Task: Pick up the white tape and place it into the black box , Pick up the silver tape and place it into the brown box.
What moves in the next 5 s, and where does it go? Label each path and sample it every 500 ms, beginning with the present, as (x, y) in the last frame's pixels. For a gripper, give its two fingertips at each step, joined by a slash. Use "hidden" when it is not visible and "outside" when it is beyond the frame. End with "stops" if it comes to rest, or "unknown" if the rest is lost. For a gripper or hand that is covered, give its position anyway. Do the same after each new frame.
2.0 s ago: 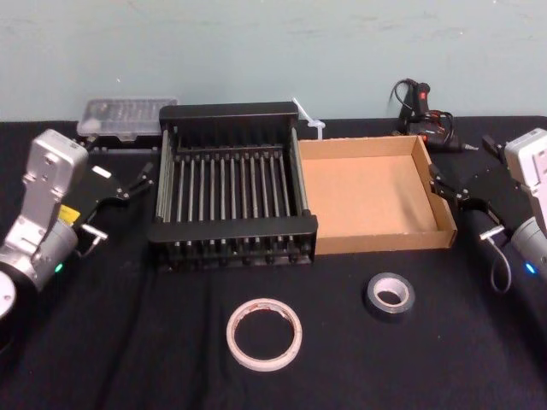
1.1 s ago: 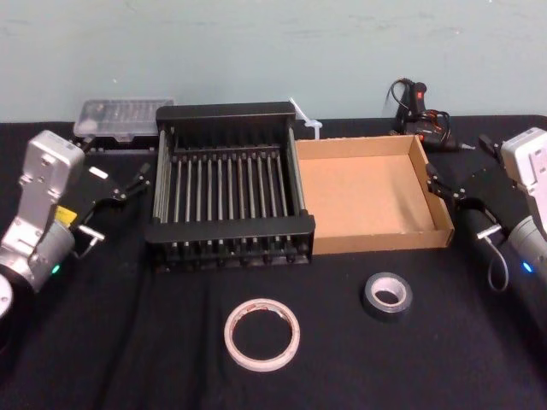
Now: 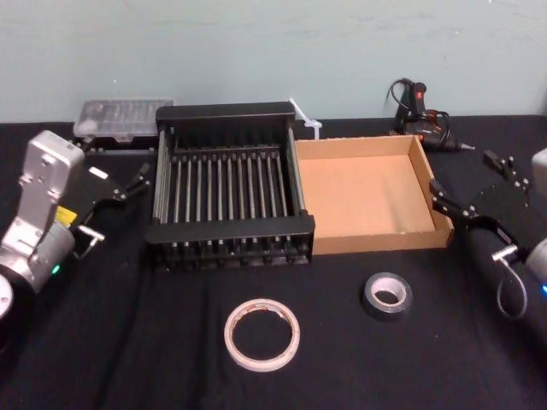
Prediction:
robot's right gripper: (437, 182)/(488, 157) (431, 216)/(479, 189) (417, 267)/(459, 234) (405, 293)/(445, 265) (393, 297)/(431, 272) (387, 283)/(426, 260) (387, 282)/(425, 259) (389, 283)/(427, 259) (389, 285)/(426, 261) (392, 282)/(422, 263) (401, 277)/(415, 268)

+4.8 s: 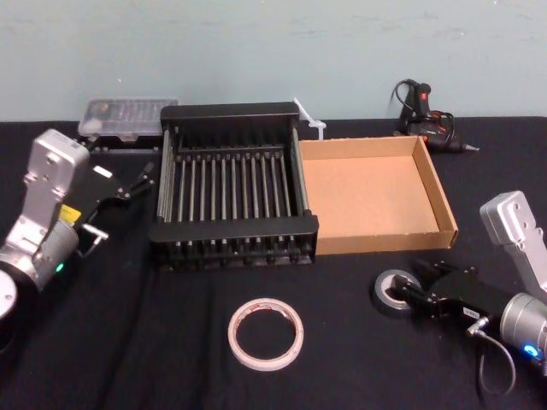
silver tape roll: (397, 294) (400, 290) (398, 273) (397, 257) (405, 238) (409, 221) (407, 205) (397, 187) (382, 179) (378, 176) (379, 175)
robot's right gripper: (397, 278)/(417, 266) (406, 275)/(413, 270) (402, 273)/(409, 269) (408, 241)/(415, 236) (423, 219)/(431, 214) (425, 209)/(433, 205) (424, 191)/(432, 188) (412, 173)/(420, 171) (394, 167)/(401, 165) (388, 162)/(396, 160) (388, 163)/(396, 160)

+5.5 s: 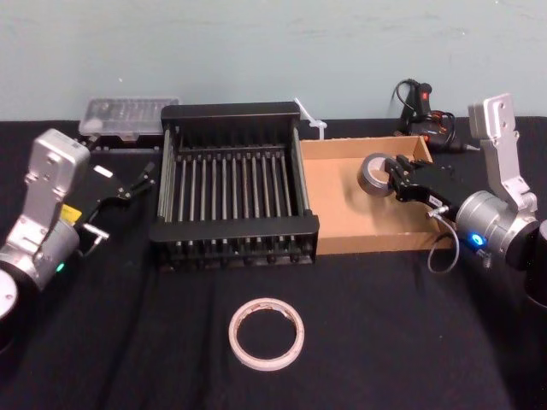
silver tape roll: (379, 175) (379, 175) (378, 179) (375, 191) stops
robot's right gripper: (388, 162)/(396, 160) (388, 162)/(396, 160) (388, 162)/(396, 160) (379, 164)/(402, 157) (371, 167)/(411, 155) (369, 170)/(409, 156) (371, 190)/(411, 174) (372, 218)/(409, 195) (364, 248)/(399, 218) (346, 274)/(378, 241) (322, 302)/(352, 266)

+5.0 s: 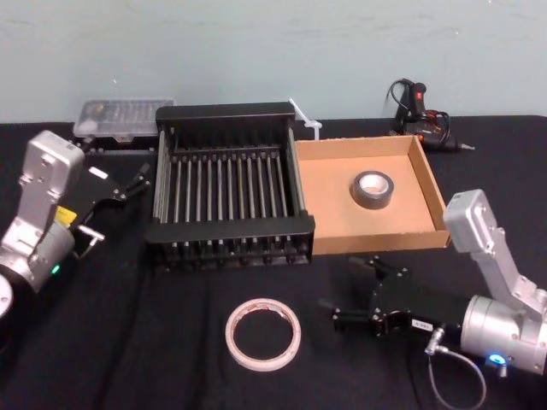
robot's right gripper: (322, 302)/(352, 266) (299, 312)/(328, 272) (278, 316)/(306, 274) (272, 321)/(299, 279) (265, 325)/(292, 284) (261, 324)/(288, 283) (260, 324)/(287, 283) (261, 325)/(288, 284) (263, 320)/(285, 288) (271, 310)/(280, 297) (276, 306)/(279, 301)

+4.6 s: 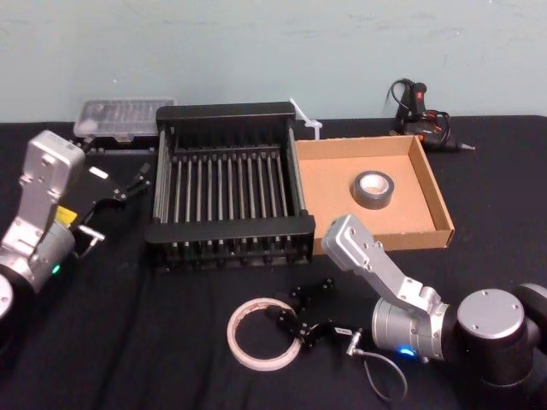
white tape roll: (264, 334) (266, 336) (265, 336) (265, 336) (263, 336) (266, 324) (278, 304) (288, 286) (296, 271) (304, 255) (304, 255)
robot's right gripper: (274, 308)/(279, 299) (276, 306)/(279, 301) (275, 306)/(279, 301) (275, 306)/(279, 301) (270, 308)/(273, 303) (273, 292)/(276, 287) (288, 271)/(291, 265) (304, 250)/(308, 245) (313, 233)/(318, 228) (316, 224)/(321, 219) (316, 223)/(320, 218)

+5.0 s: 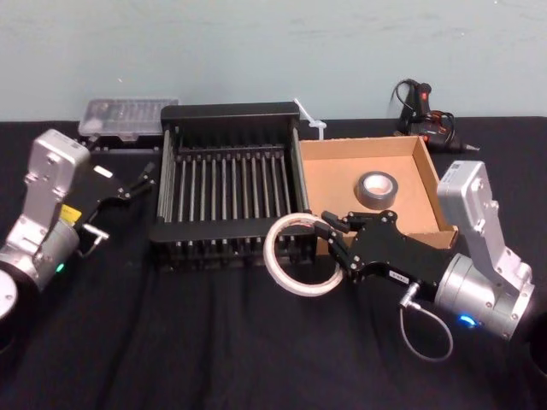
white tape roll: (304, 255) (294, 235) (283, 216) (273, 196) (257, 182) (243, 169) (238, 159) (237, 155) (237, 155) (238, 184) (238, 201)
robot's right gripper: (316, 223)/(320, 218) (313, 211)/(317, 206) (299, 188)/(303, 183) (284, 169)/(288, 165) (269, 153)/(273, 149) (259, 145)/(263, 141) (254, 134)/(258, 131) (255, 132)/(259, 128) (254, 132)/(258, 128) (246, 137)/(262, 123) (241, 143)/(273, 115)

